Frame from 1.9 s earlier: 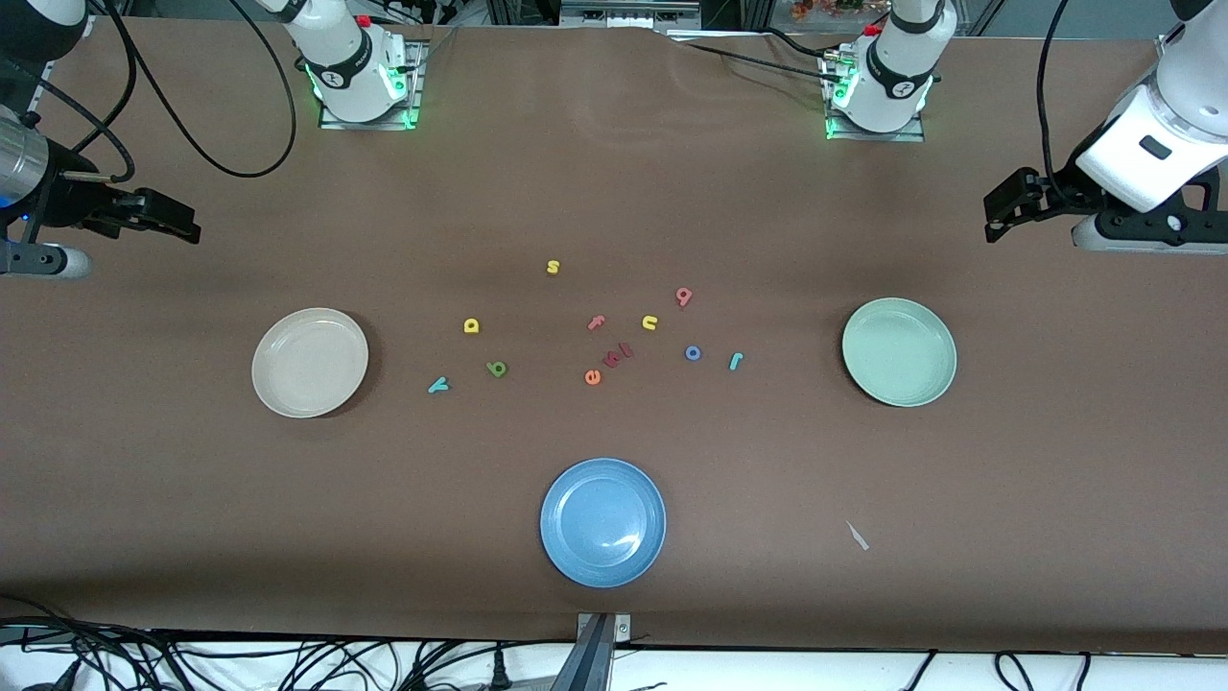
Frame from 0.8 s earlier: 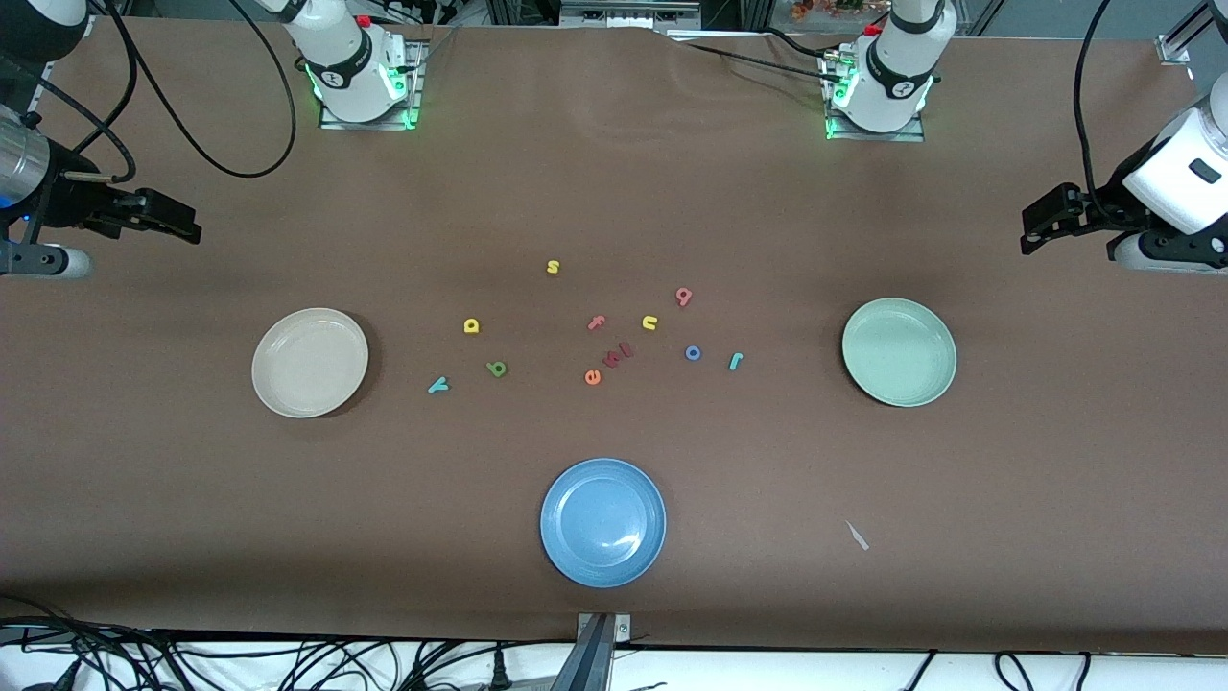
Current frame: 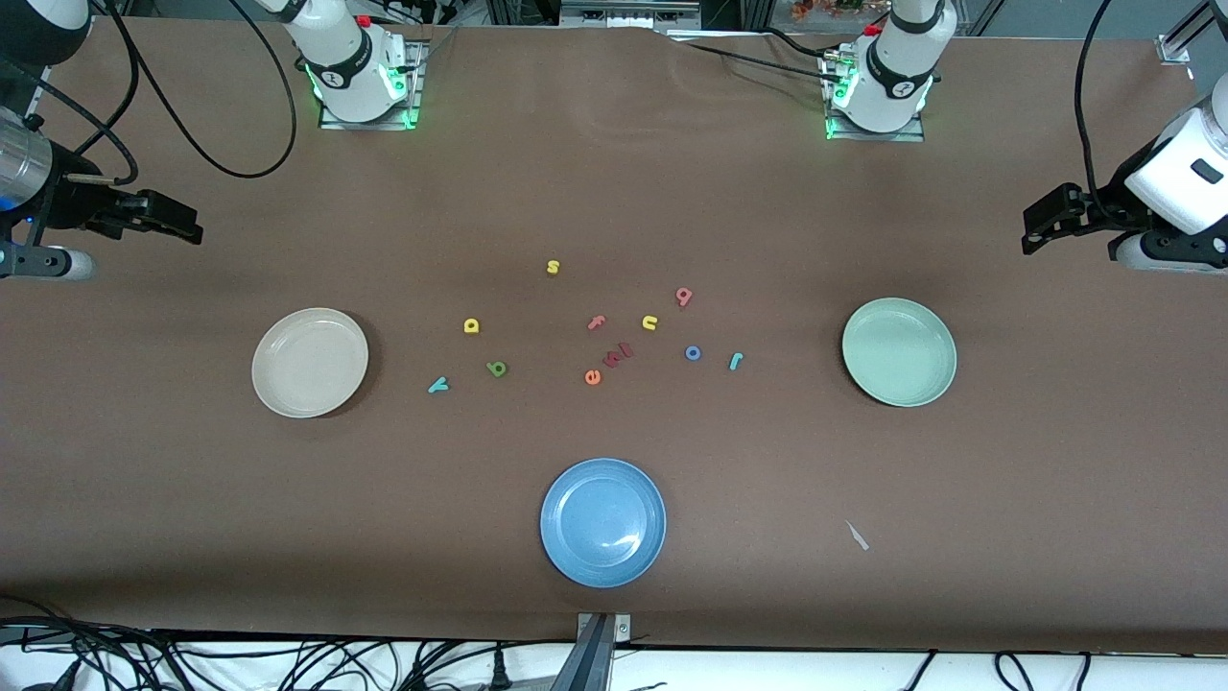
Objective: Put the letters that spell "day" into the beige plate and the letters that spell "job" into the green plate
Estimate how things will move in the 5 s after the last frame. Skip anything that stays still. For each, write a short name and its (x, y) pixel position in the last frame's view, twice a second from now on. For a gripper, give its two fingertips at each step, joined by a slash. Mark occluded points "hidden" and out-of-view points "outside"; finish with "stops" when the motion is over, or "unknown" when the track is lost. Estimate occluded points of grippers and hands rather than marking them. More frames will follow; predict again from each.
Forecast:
robot's left gripper: (1026, 246)/(1106, 252) (1026, 246)/(1106, 252) (1026, 246)/(1106, 252) (1026, 246)/(1106, 252) (1026, 246)/(1106, 252) (1026, 246)/(1106, 252) (1026, 246)/(1106, 252) (1026, 246)/(1106, 252) (1026, 246)/(1106, 252) (1024, 246)/(1104, 252) (1001, 246)/(1080, 254)

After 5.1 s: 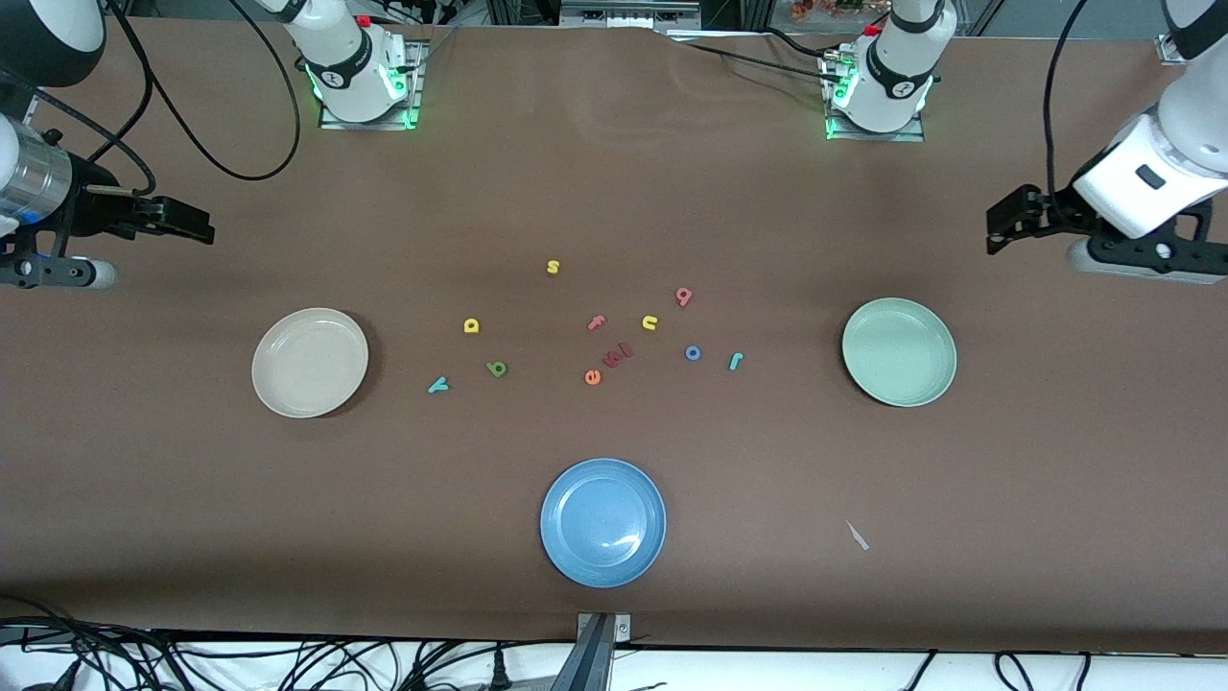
robot's left gripper: (992, 246)/(1070, 255) (890, 250)/(961, 267) (803, 282)/(870, 293) (746, 326)/(805, 336) (716, 329)/(770, 340) (718, 337)/(770, 351) (713, 347)/(762, 361) (718, 349)/(755, 360) (722, 356)/(754, 367) (729, 358)/(735, 360) (743, 351)/(749, 352)
robot's right gripper: (139, 233)/(209, 237) (159, 244)/(230, 245) (279, 290)/(344, 281) (335, 321)/(391, 318) (370, 335)/(422, 335) (424, 322)/(473, 321) (434, 320)/(482, 316) (443, 323)/(488, 318) (455, 324)/(491, 318) (460, 330)/(490, 325) (460, 331)/(485, 327)

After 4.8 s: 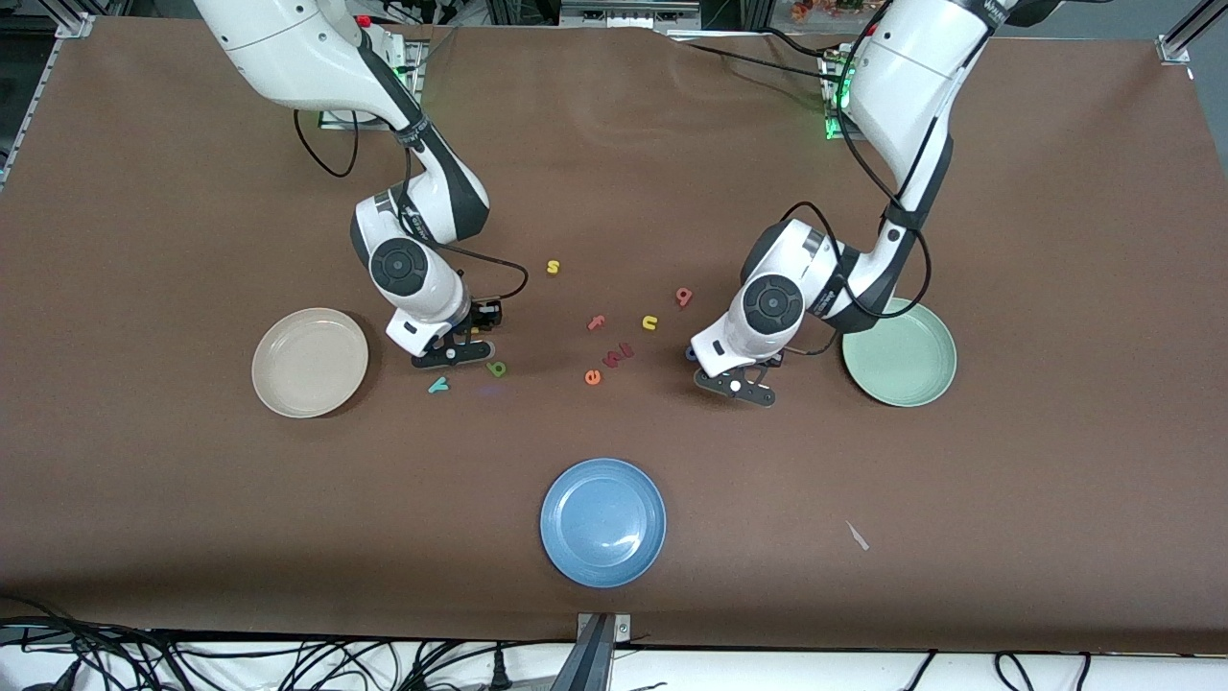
robot's left gripper: (733, 355)/(739, 357) (795, 349)/(802, 351) (857, 345)/(864, 346) (880, 339)/(887, 340) (893, 344)/(899, 344) (902, 346)/(915, 348) (880, 342)/(928, 351) (821, 333)/(873, 342) (752, 327)/(806, 332) (701, 339)/(751, 344) (679, 337)/(723, 341)
robot's right gripper: (460, 331)/(488, 326) (462, 331)/(481, 328) (464, 331)/(478, 328) (385, 351)/(400, 348) (316, 362)/(332, 358) (312, 368)/(356, 359) (368, 355)/(420, 352) (426, 362)/(476, 353) (463, 372)/(512, 357) (469, 377)/(513, 354) (475, 378)/(510, 359)

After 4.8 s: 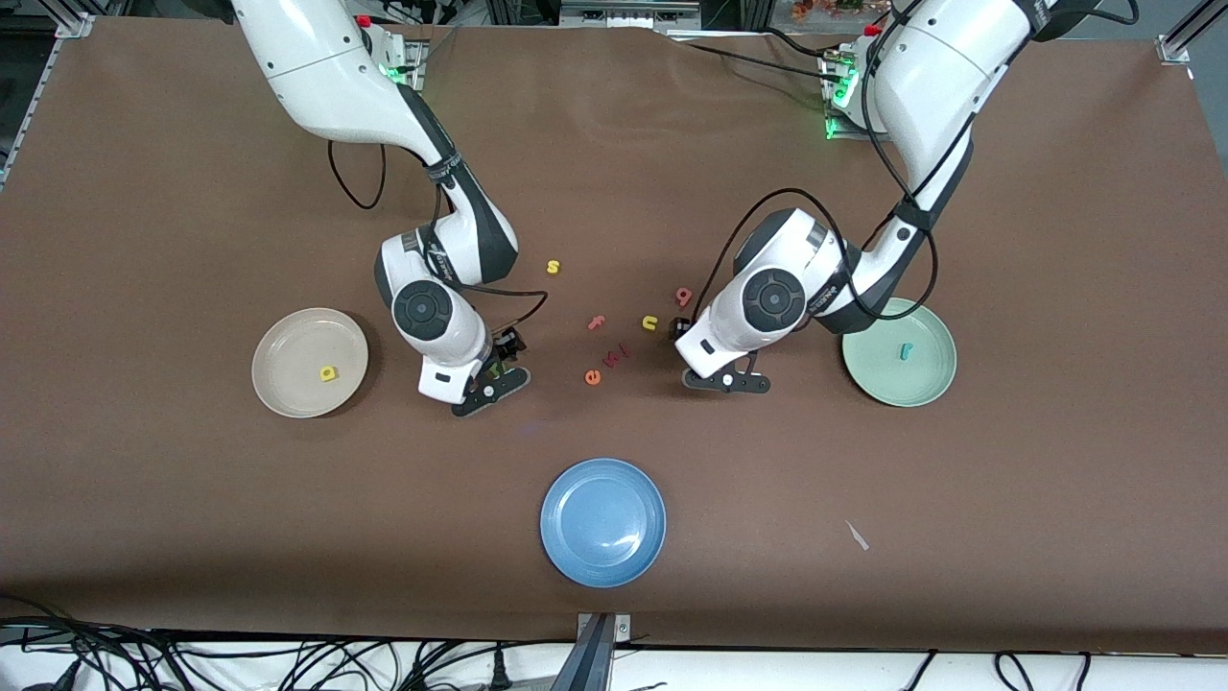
robot's left gripper: (684, 337)/(730, 341) (678, 339)/(716, 343) (676, 350)/(706, 354) (675, 349)/(705, 353) (677, 349)/(704, 352) (684, 351)/(697, 352) (687, 351)/(700, 352) (730, 346)/(744, 346) (794, 343)/(809, 345) (858, 344)/(872, 346) (862, 343)/(876, 345)
robot's right gripper: (471, 379)/(511, 357) (483, 376)/(504, 364) (488, 374)/(500, 367) (436, 381)/(450, 376) (348, 380)/(363, 378) (315, 359)/(334, 359) (318, 363)/(367, 367) (375, 362)/(422, 379) (404, 362)/(446, 391) (396, 367)/(433, 402) (417, 369)/(445, 410)

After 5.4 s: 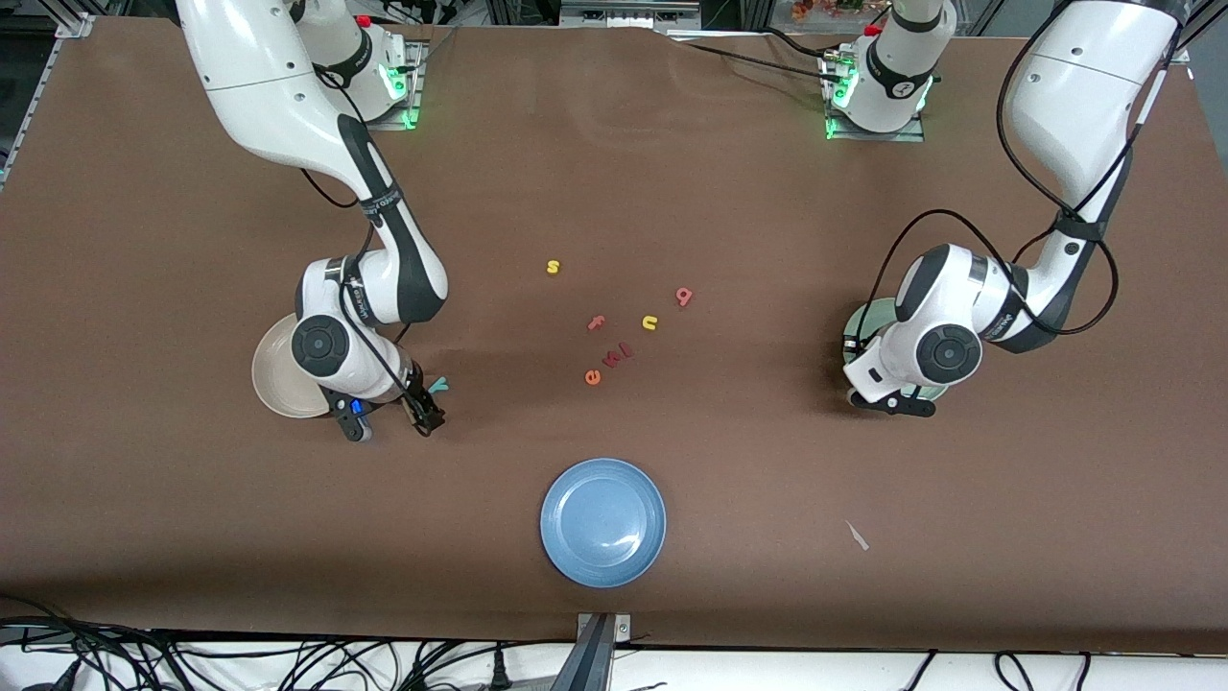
robot's left gripper: (864, 346)/(877, 348) (859, 345)/(877, 347) (840, 340)/(892, 346) (768, 326)/(822, 320) (696, 299)/(748, 290) (666, 274)/(717, 278) (656, 270)/(703, 284) (663, 277)/(704, 295) (669, 284)/(700, 300) (677, 290)/(688, 295) (710, 290)/(722, 295)
robot's right gripper: (415, 373)/(439, 414) (421, 367)/(442, 408) (433, 365)/(453, 403) (436, 370)/(451, 400) (433, 372)/(447, 400) (435, 379)/(444, 398) (437, 384)/(442, 395) (437, 379)/(444, 389) (374, 361)/(386, 367) (310, 353)/(324, 354) (304, 350)/(350, 356)

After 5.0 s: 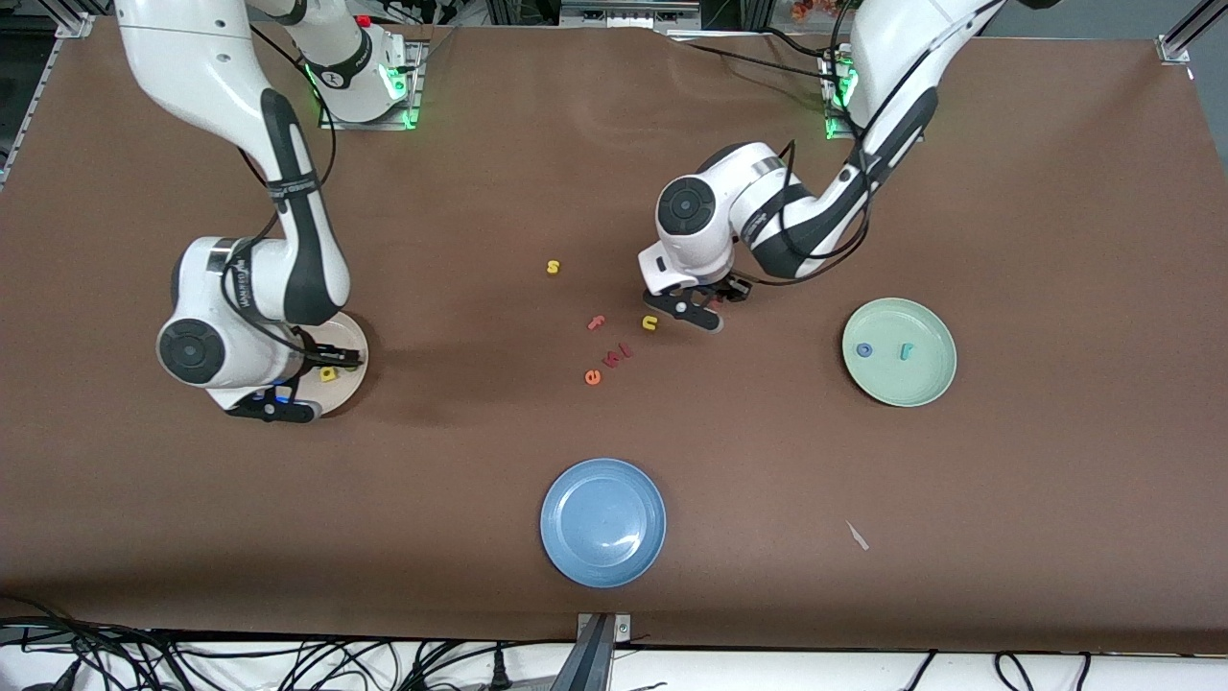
robot's left gripper: (709, 290)/(721, 295) (800, 288)/(814, 293) (870, 293)/(884, 299) (886, 304)/(898, 310) (880, 319)/(892, 325) (876, 319)/(898, 331) (879, 309)/(927, 333) (910, 288)/(968, 311) (961, 280)/(1030, 303) (990, 269)/(1065, 286) (1016, 271)/(1093, 278)
robot's right gripper: (304, 351)/(349, 356) (381, 318)/(435, 330) (403, 301)/(460, 311) (345, 287)/(406, 297) (222, 291)/(289, 295) (189, 281)/(257, 286) (159, 280)/(226, 287) (142, 279)/(209, 287) (128, 282)/(196, 285) stops

